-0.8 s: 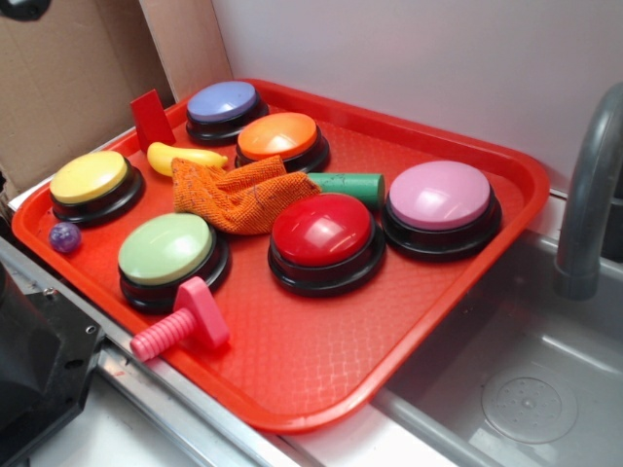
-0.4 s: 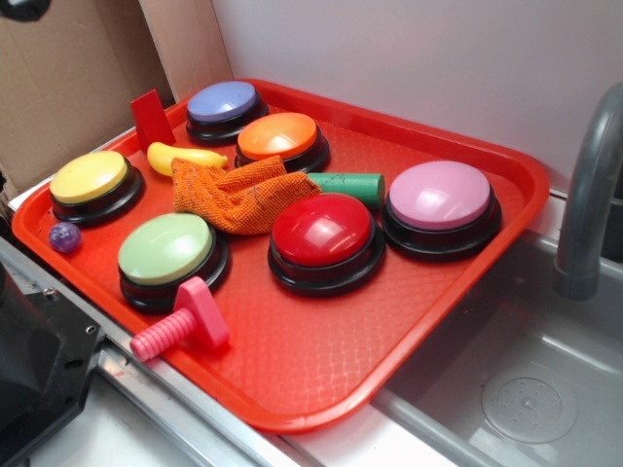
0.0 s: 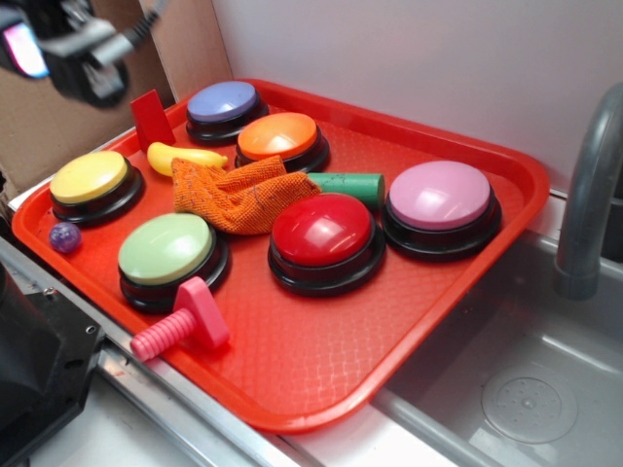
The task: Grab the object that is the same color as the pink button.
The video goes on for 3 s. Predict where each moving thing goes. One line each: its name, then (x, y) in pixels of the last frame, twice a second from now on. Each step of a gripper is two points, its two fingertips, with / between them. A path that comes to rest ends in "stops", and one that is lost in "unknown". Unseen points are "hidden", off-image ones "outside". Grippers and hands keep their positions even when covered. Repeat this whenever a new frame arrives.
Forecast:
pink toy bolt: (185, 321) (185, 321) (185, 321) (185, 314) (183, 281) (182, 247) (181, 214)
robot's right gripper: (52, 85)/(108, 106) (111, 201)/(180, 229) (134, 276)/(208, 300) (167, 319)/(240, 341) (187, 337)/(248, 356) (193, 340)/(231, 352) (187, 229)/(223, 241)

